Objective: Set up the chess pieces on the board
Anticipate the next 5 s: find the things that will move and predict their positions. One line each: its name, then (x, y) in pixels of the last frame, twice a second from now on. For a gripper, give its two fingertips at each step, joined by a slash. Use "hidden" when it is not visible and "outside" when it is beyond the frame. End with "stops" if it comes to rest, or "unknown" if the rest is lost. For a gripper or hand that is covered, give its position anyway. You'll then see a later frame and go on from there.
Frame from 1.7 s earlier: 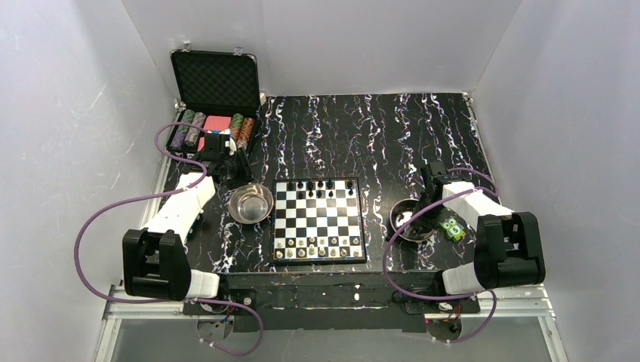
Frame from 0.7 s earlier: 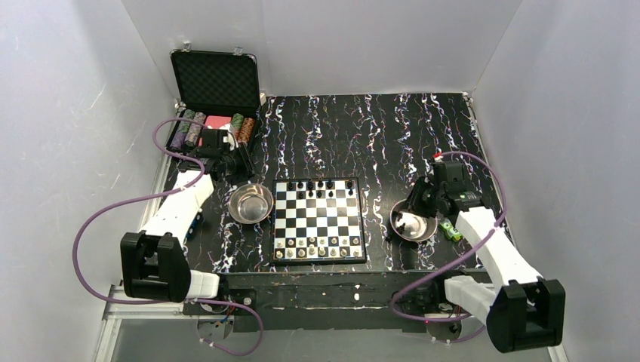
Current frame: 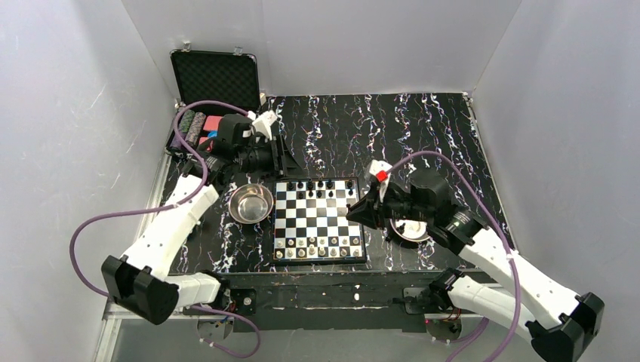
black chess piece: (348, 208) (346, 209) (345, 210) (346, 209) (348, 208) (348, 208) (347, 207) (311, 174) (290, 186) stops
left gripper: (298, 165)/(290, 176) (329, 182)/(321, 188) (350, 196)/(343, 200) (352, 200)/(346, 203) (353, 202)/(347, 205) (353, 203)/(348, 205) (351, 202)/(347, 204) (312, 169)/(309, 172) (291, 184)/(288, 187) stops
right gripper: (347, 213)/(347, 218) (345, 214)/(345, 219) (344, 214)/(344, 219) (345, 213)/(345, 218) (347, 211)/(347, 216) (348, 205)/(347, 217) (350, 198)/(346, 219) (359, 188)/(350, 215) (361, 190)/(350, 213) (362, 195)/(349, 218) (361, 198)/(349, 220)

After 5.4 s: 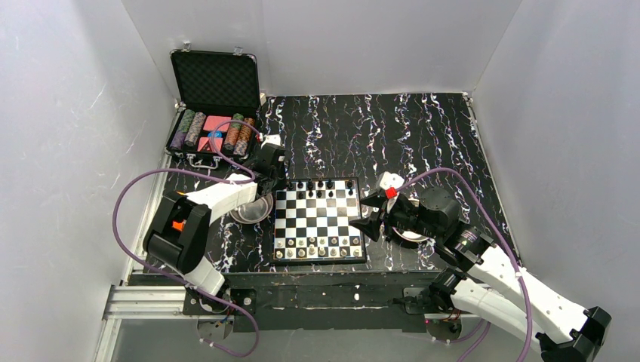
left gripper: (288, 183)/(285, 186) (288, 183)/(285, 186) (288, 183)/(285, 186) (288, 181)/(284, 188) (288, 180)/(283, 187) (285, 169)/(276, 175) (279, 164)/(270, 170) stops
right gripper: (360, 201)/(349, 222) (360, 201)/(349, 222) (360, 201)/(349, 222) (359, 202)/(349, 223) (360, 201)/(349, 223) (382, 191)/(378, 206) (404, 193)/(411, 204) (404, 207)/(411, 218) (400, 211)/(407, 220) (399, 212)/(404, 218) (401, 210)/(404, 214)

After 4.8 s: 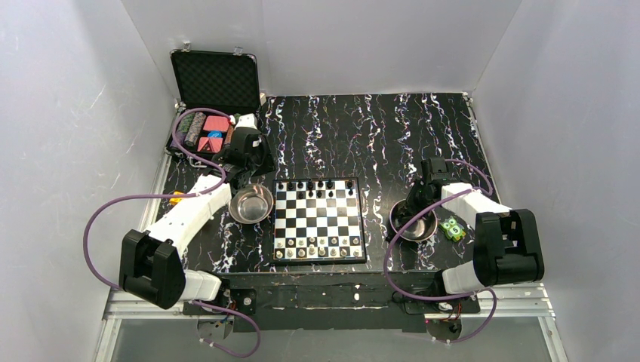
black chess pawn: (401, 215) (404, 208) (396, 194) (379, 171) (378, 164) stops
left gripper: (276, 168)/(266, 174) (276, 160)/(267, 168) (297, 156)/(285, 171) (340, 157)/(321, 182) (341, 161)/(360, 191) (361, 158)/(375, 186) (369, 158)/(377, 178) (369, 158)/(377, 178) (376, 156)/(378, 172) stops
right gripper: (400, 213)/(403, 217) (403, 205)/(406, 209) (397, 190)/(399, 194) (380, 169)/(382, 173) (380, 162)/(381, 166) stops

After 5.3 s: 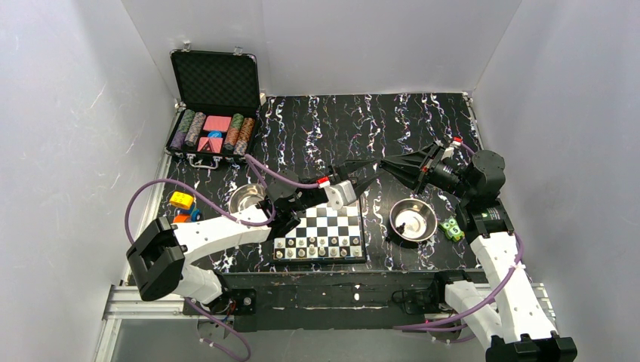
black chess pawn: (377, 164) (377, 164) (377, 165) (377, 165) (377, 164) (377, 164) (376, 163) (357, 159) (307, 169) (285, 190) (283, 195)
left gripper: (376, 160)/(380, 174) (376, 160)/(380, 174) (378, 161)/(381, 171) (378, 162)/(380, 172) (377, 160)/(379, 173) (377, 161)/(379, 171) (375, 162)/(376, 166) (353, 158)/(355, 161) (306, 166)/(306, 170) (287, 188)/(283, 191) (285, 193)/(281, 196)
right gripper: (380, 162)/(380, 166) (380, 162)/(380, 166) (380, 162)/(380, 166) (381, 162)/(381, 166) (380, 162)/(380, 166) (380, 162)/(380, 166) (381, 160)/(381, 167) (382, 157)/(382, 172) (384, 166)/(387, 179) (383, 172)/(387, 183) (383, 174)/(387, 185)

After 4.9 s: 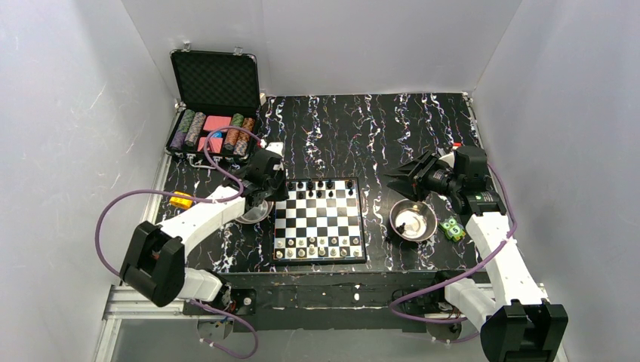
left gripper: (285, 193)/(281, 196) (284, 194)/(280, 197) (280, 195)/(276, 198) (277, 193)/(273, 197) (281, 193)/(277, 196) (283, 192)/(279, 196) (284, 191)/(278, 197) (282, 185)/(275, 191) (280, 178)/(271, 185) (277, 176)/(266, 183) (273, 175)/(261, 181)
right gripper: (383, 174)/(387, 185) (383, 174)/(387, 185) (383, 174)/(387, 185) (383, 174)/(387, 185) (383, 174)/(387, 185) (381, 176)/(385, 187) (380, 178)/(384, 189) (385, 181)/(390, 191) (392, 185)/(398, 195) (398, 196)/(404, 205) (403, 206)/(409, 215)

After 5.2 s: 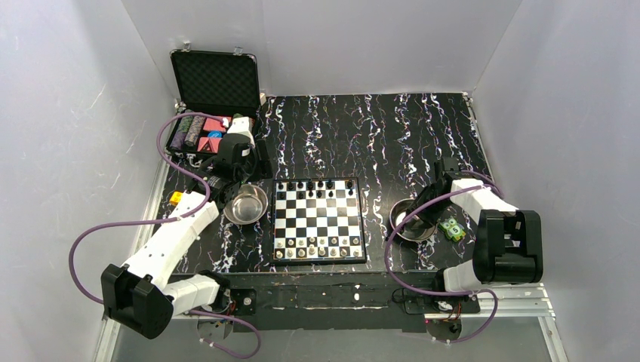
black chess pawn: (401, 227) (402, 226) (405, 224) (406, 213) (390, 205) (358, 211) (342, 217) (334, 215) stops
right gripper: (406, 211)/(412, 219) (403, 222)/(407, 227) (404, 221)/(407, 225) (406, 210)/(409, 214) (389, 201)/(392, 205) (357, 208)/(358, 212) (340, 214)/(342, 218) (332, 210)/(334, 214) stops

